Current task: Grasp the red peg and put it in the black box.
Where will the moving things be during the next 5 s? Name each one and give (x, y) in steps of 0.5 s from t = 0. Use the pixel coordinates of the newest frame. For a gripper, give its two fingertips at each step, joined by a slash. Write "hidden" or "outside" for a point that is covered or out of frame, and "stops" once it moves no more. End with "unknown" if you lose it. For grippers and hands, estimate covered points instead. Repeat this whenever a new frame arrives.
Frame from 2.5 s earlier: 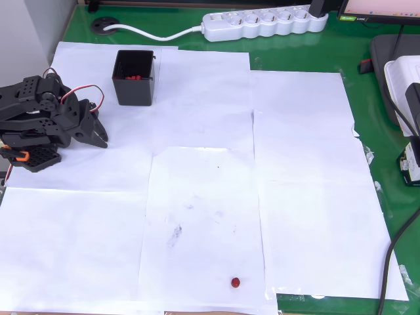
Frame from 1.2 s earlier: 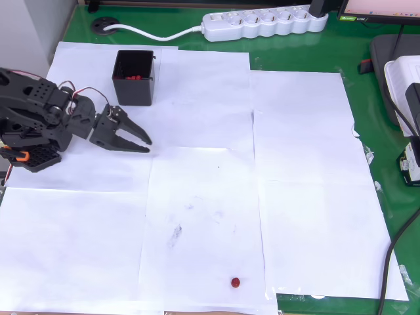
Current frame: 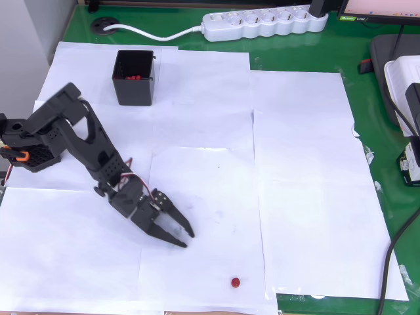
black robot gripper: (187, 247)/(194, 237) (206, 266)/(222, 239) (212, 287)/(232, 249) (217, 299)/(239, 257) (222, 305)/(245, 262) (222, 306)/(245, 262) (220, 305)/(244, 262) (225, 300)/(247, 257) (229, 295)/(249, 252) (233, 289)/(252, 247) (236, 285)/(251, 253)

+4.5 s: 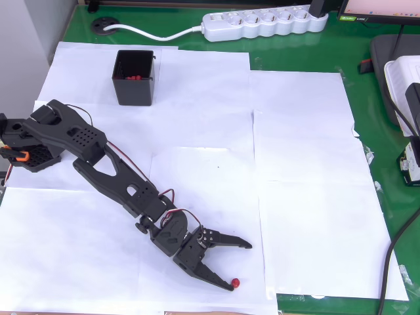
small red peg: (236, 282) (238, 279) (241, 276) (243, 272) (242, 274) (243, 274) (248, 239) (253, 204) (249, 164) (205, 106) (164, 60)
black robot gripper: (233, 289)/(252, 247) (236, 285)/(251, 253) (238, 282)/(250, 259) (241, 278)/(249, 264) (240, 280)/(245, 269) (240, 280)/(246, 270) (245, 245)/(251, 234) (250, 210)/(256, 198) (245, 171)/(252, 159) (202, 112)/(207, 101) (161, 66)/(164, 57)

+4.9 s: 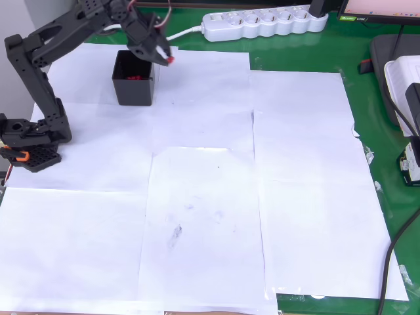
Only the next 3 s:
small red peg: (170, 60) (138, 63) (135, 77) stops
black robot gripper: (167, 65)/(171, 56) (135, 68)/(138, 60) (131, 72)/(135, 59) (131, 75)/(133, 62) (127, 66)/(129, 58) (123, 89)/(127, 83) (119, 141)/(121, 134)

